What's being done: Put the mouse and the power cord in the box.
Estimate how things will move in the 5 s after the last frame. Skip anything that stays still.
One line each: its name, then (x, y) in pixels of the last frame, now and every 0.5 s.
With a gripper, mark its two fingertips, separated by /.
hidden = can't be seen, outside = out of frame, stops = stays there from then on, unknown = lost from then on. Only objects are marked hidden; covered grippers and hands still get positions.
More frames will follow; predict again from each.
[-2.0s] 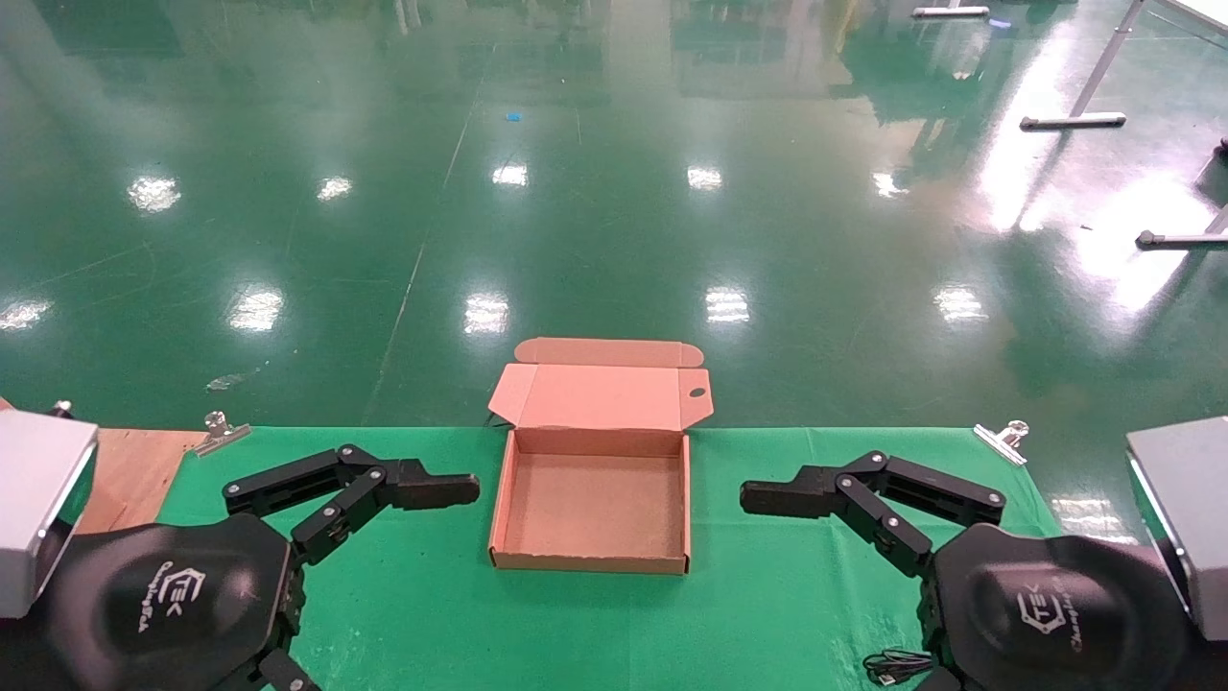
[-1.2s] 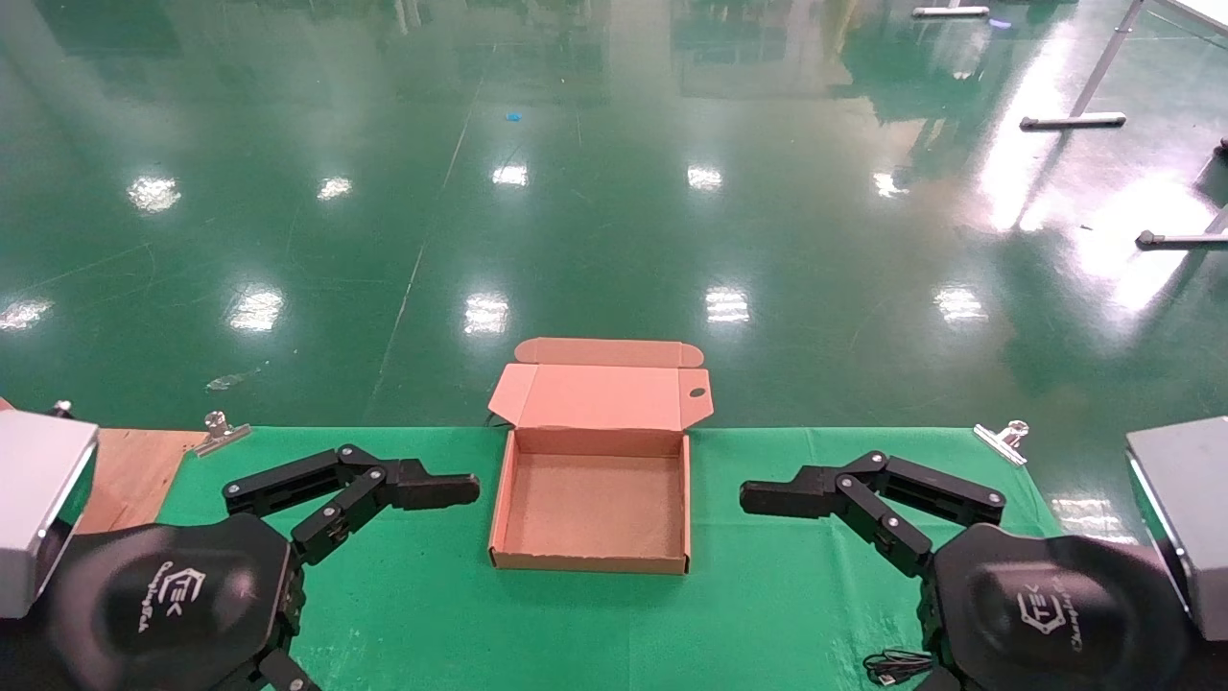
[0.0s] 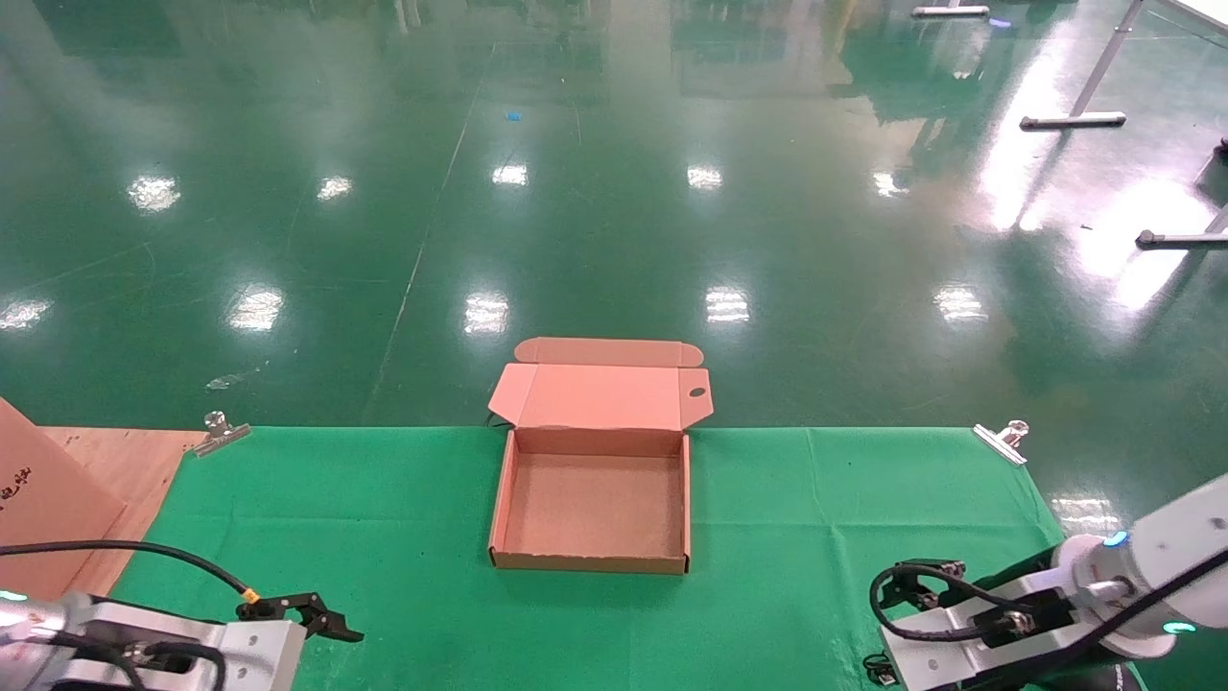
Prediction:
black bundled power cord: hidden hidden hidden hidden hidden hidden hidden (357, 656) (377, 511) (470, 410) (549, 338)
black wired mouse: (1048, 678) (1048, 678) (1048, 678) (1048, 678) (1048, 678) (1048, 678) (1044, 674) (985, 631) (798, 500) (732, 429) (692, 373)
robot's left gripper: outside/(361, 657) outside/(344, 684) outside/(323, 685) outside outside outside outside (293, 678)/(300, 655) (342, 483)/(348, 462) (415, 334)/(420, 314) (512, 354)/(517, 336)
robot's right gripper: outside/(886, 648) outside/(916, 644) outside/(929, 642) outside/(929, 636) outside/(935, 643) outside/(939, 656) outside/(947, 676) (924, 621)/(920, 614) (780, 465)/(778, 459) (673, 358)/(672, 352) (724, 349)/(723, 343)

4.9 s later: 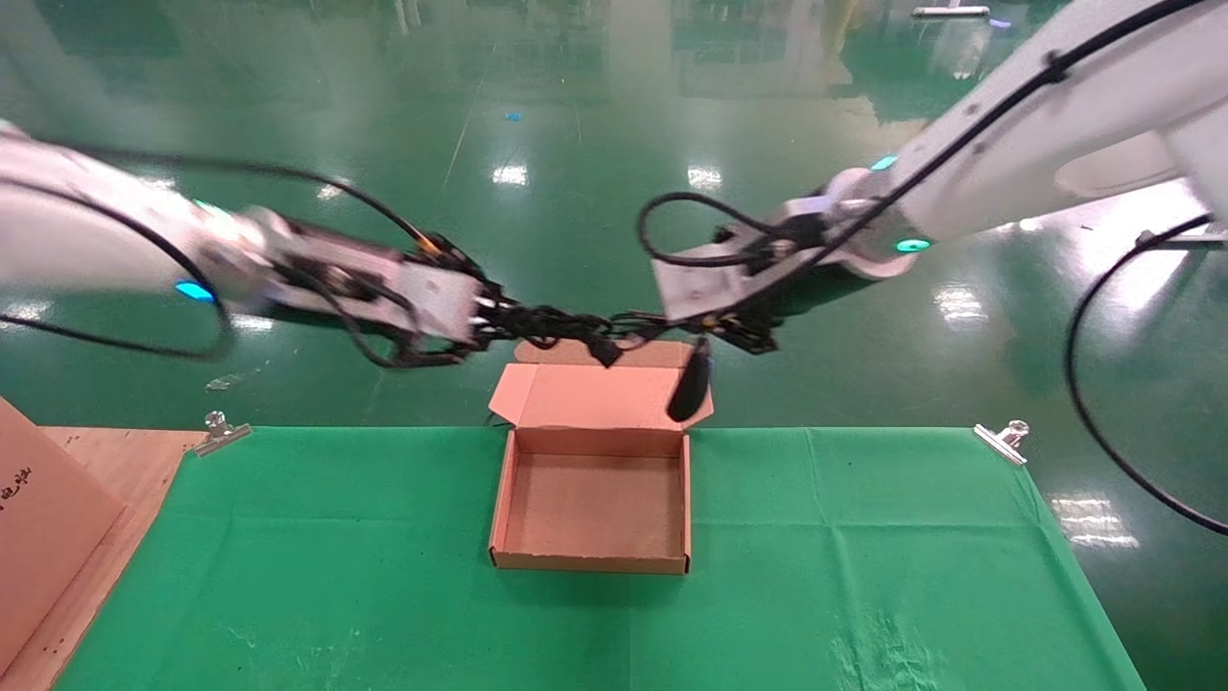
black bundled power cord: (545, 328) (567, 377) (586, 425) (602, 470) (597, 472) stops
black wired mouse: (679, 372) (742, 374) (777, 376) (773, 380) (726, 395) (667, 410) (577, 438) (563, 500) (575, 507) (588, 514) (593, 516)
robot's left gripper: (493, 346)/(499, 328) (547, 384)/(551, 369) (574, 456)/(577, 441) (578, 477)/(582, 459) (573, 476)/(579, 440) (477, 461)/(473, 393) (339, 434)/(312, 354) (299, 438)/(269, 362) stops
robot's right gripper: (706, 347)/(705, 342) (777, 352)/(775, 347) (793, 358)/(791, 352) (783, 365)/(782, 360) (747, 365)/(746, 359) (648, 388)/(646, 383) (547, 422)/(546, 416) (537, 478)/(535, 472) (597, 517)/(595, 512) (619, 548)/(618, 542) (620, 551)/(616, 531)

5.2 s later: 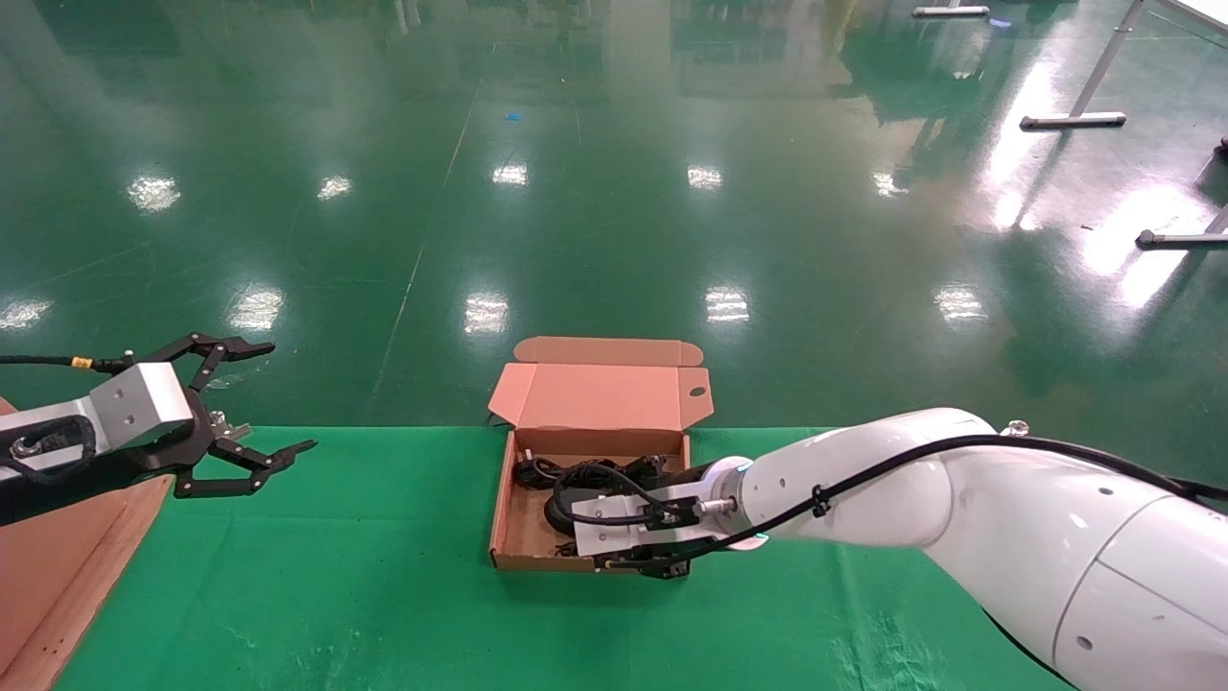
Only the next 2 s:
robot's left gripper: (303, 437)/(272, 361) (350, 432)/(317, 353) (400, 442)/(368, 354) (433, 493)/(410, 384) (453, 626)/(449, 472)
robot's right gripper: (622, 557)/(616, 526) (600, 627)/(601, 561) (574, 663)/(593, 574) (599, 653)/(624, 549) (701, 687)/(711, 536)

